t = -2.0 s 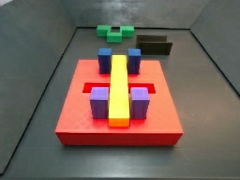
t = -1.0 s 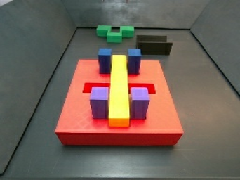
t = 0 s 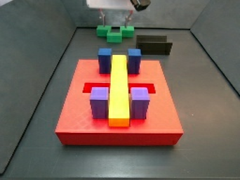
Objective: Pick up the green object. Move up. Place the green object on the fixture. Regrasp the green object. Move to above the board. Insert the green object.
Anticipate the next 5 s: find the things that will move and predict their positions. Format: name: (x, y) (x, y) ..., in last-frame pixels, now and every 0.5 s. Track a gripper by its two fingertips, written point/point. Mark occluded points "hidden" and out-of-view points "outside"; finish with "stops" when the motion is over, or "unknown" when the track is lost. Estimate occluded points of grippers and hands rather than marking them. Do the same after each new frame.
green arch-shaped block: (115, 33) (115, 33) (115, 33) (115, 33) (115, 33) (115, 32) (115, 31) (116, 22) (120, 17) (124, 13) (132, 11)
gripper: (125, 26)/(105, 25) (125, 35)/(105, 34) (124, 38)/(105, 37) (119, 39)/(110, 39) (119, 39)/(110, 38) (118, 38)/(110, 38) (119, 37)/(110, 37) (119, 27)/(110, 26) (123, 23)/(113, 23) (128, 16)/(118, 18) (136, 12)/(126, 14)

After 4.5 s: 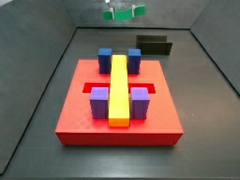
green arch-shaped block: (124, 13) (132, 11) (140, 9) (147, 10) (151, 12) (154, 16) (156, 23) (158, 29) (158, 32) (157, 35) (155, 37)
gripper: (128, 16)/(118, 18) (136, 12)/(126, 14) (147, 8)/(136, 11) (154, 8)/(144, 10) (159, 7)/(147, 10) (160, 12)/(148, 15) (162, 23)/(151, 26) (165, 26)/(154, 28) (165, 31)/(154, 32) (164, 33)/(153, 34) (172, 26)/(147, 28)

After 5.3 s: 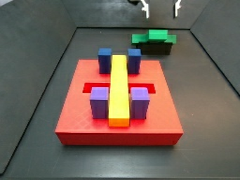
gripper: (175, 17)/(148, 19) (178, 11)/(150, 11) (180, 14)/(151, 10) (179, 17)/(150, 12) (178, 20)/(147, 15) (176, 19)/(144, 15) (169, 19)/(139, 15) (166, 19)/(137, 15) (180, 19)/(150, 17) (189, 21)/(158, 23) (181, 27)/(153, 25)

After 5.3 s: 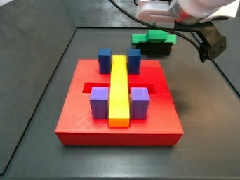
green arch-shaped block: (155, 38) (155, 38) (155, 38) (155, 38) (155, 38) (155, 38) (155, 38) (154, 38) (155, 31) (159, 8) hidden
gripper: (180, 25)/(153, 24) (174, 26)/(149, 25) (168, 31)/(144, 29) (168, 34)/(144, 33) (169, 37)/(146, 36) (164, 37)/(150, 37) (163, 37)/(152, 36) (162, 37)/(151, 36) (162, 36)/(151, 36) outside outside

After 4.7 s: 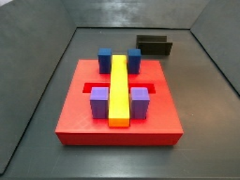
green arch-shaped block: hidden hidden hidden (121, 0) (126, 0) (139, 2) (143, 16) (141, 36) (135, 46) (128, 52) (119, 56)
gripper: outside outside outside outside outside outside outside (152, 17)/(131, 16) (150, 34)/(130, 34) (141, 39)/(120, 39) (124, 36)/(103, 37)

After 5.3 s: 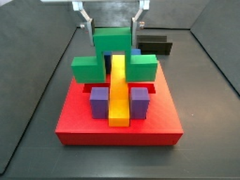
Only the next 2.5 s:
green arch-shaped block: (114, 58) (117, 60) (122, 66) (121, 71) (121, 76) (120, 82)
gripper: (123, 42)/(102, 43) (126, 44)/(106, 45) (131, 51)/(112, 52) (129, 59)/(110, 59) (128, 62)/(109, 61) (129, 74)/(112, 73)

